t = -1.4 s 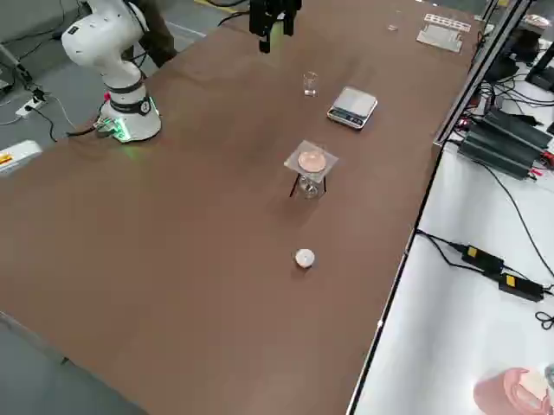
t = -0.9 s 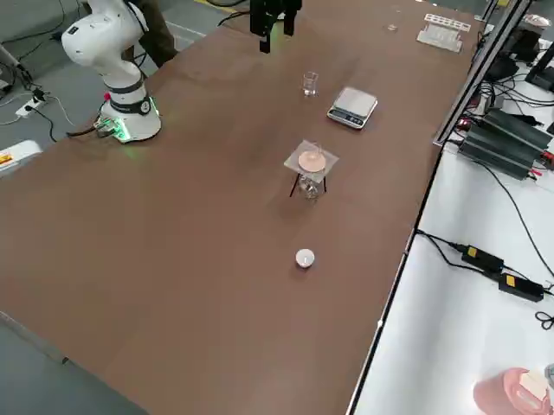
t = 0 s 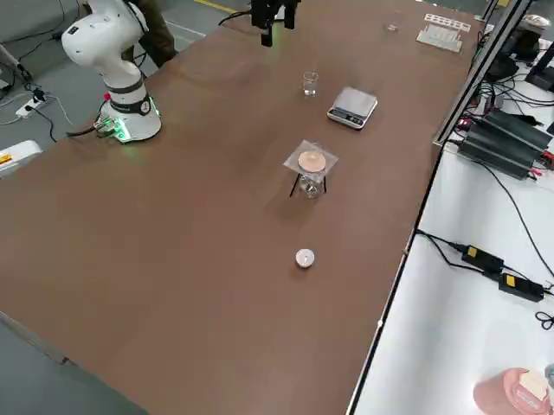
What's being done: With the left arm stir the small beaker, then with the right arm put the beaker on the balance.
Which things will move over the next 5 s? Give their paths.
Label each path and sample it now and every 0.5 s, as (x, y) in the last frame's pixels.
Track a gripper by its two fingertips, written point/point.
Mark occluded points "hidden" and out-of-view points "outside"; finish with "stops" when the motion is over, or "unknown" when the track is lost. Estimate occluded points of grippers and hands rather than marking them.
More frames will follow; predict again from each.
robot's left gripper: outside (375, 12)/(377, 11) (346, 33)/(348, 33) (325, 47)/(328, 47) (323, 49)/(326, 48) (321, 52)/(323, 51) stops

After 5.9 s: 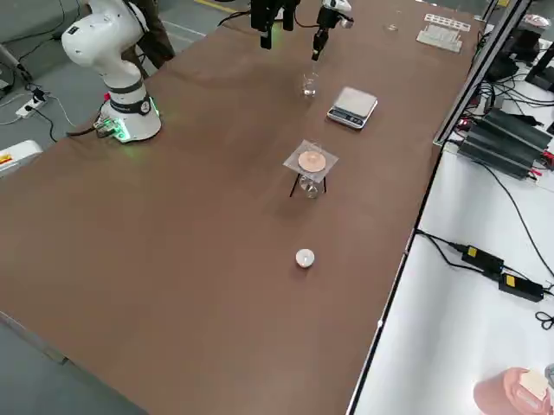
robot's left gripper: (322, 52)/(322, 52) (318, 50)/(319, 50) (319, 50)/(320, 49) (320, 44)/(320, 43) (313, 46)/(313, 46) (317, 47)/(317, 46) (316, 50)/(316, 49) (317, 51)/(317, 50) (319, 50)/(319, 50) (316, 51)/(316, 50) (314, 51)/(314, 51)

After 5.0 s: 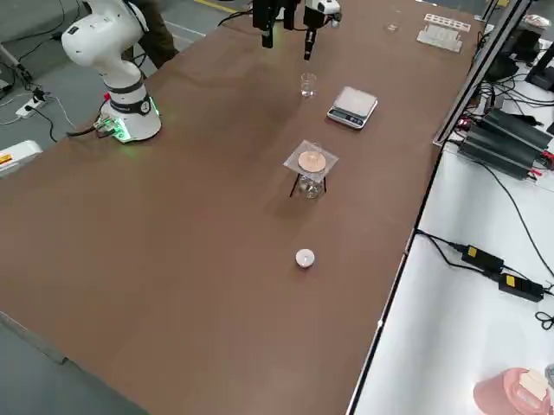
glass stirring rod: (306, 70) (305, 70) (303, 71) (306, 68) (311, 65) (314, 61) (314, 55) hidden hidden hidden hidden
robot's left gripper: (314, 51)/(314, 51) (319, 52)/(319, 51) (312, 52)/(313, 51) (315, 52)/(315, 51) (320, 48)/(320, 47) (321, 43)/(321, 42) (322, 35)/(322, 34) (331, 20)/(331, 19) outside outside outside
robot's right gripper: (271, 45)/(289, 28) (271, 45)/(289, 28) (271, 44)/(290, 28) (271, 44)/(290, 27) (272, 43)/(290, 26) (272, 42)/(291, 26) (273, 42)/(290, 25) (273, 43)/(288, 25) (279, 44)/(282, 25) (287, 44)/(278, 22) (291, 50)/(276, 27)

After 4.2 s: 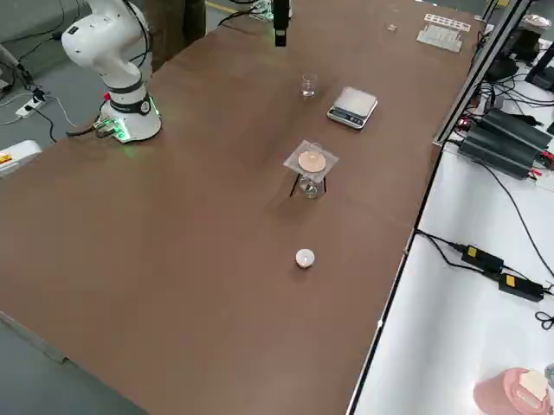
robot's right gripper: (283, 43)/(281, 23) (288, 48)/(277, 25) (296, 46)/(278, 24) (317, 34)/(297, 13) (333, 44)/(312, 28) (327, 45)/(308, 31) (313, 56)/(293, 44) (305, 67)/(284, 58) (301, 80)/(281, 71) stops

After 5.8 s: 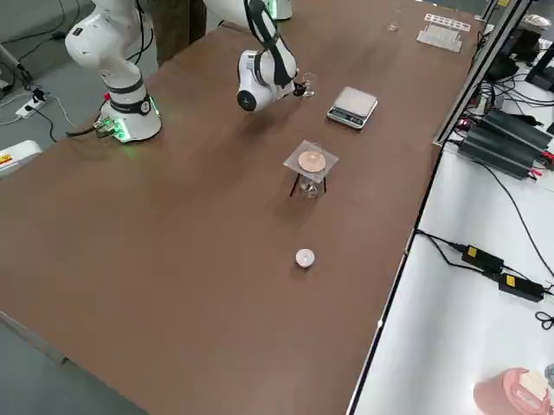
robot's right gripper: (301, 85)/(283, 75) (302, 88)/(284, 78) (308, 89)/(290, 78) (306, 92)/(289, 81) (310, 91)/(293, 81) (309, 92)/(292, 82) (311, 88)/(293, 78) (312, 88)/(295, 78) (312, 88)/(295, 78) (310, 87)/(294, 78) (309, 85)/(299, 79)

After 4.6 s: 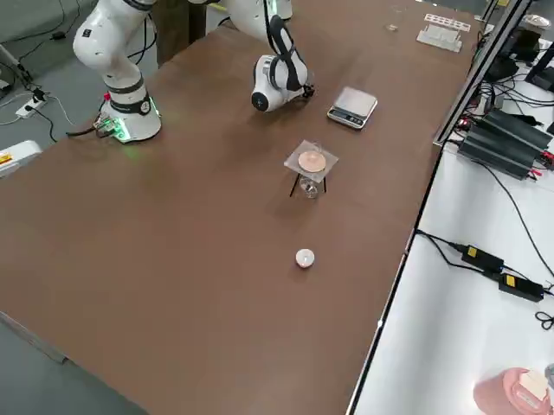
small glass beaker: (309, 85) (309, 85) (309, 85) (321, 79) (333, 73) (344, 70) (349, 78) (354, 87) (357, 94) (358, 97) (358, 98)
robot's right gripper: (310, 87)/(294, 78) (309, 85)/(299, 79) (313, 87)/(302, 80) (321, 81)/(311, 74) (333, 75)/(323, 68) (351, 74)/(340, 67) (354, 85)/(344, 77) (359, 92)/(349, 85) (362, 98)/(352, 91) (361, 104)/(351, 97) (362, 104)/(352, 96)

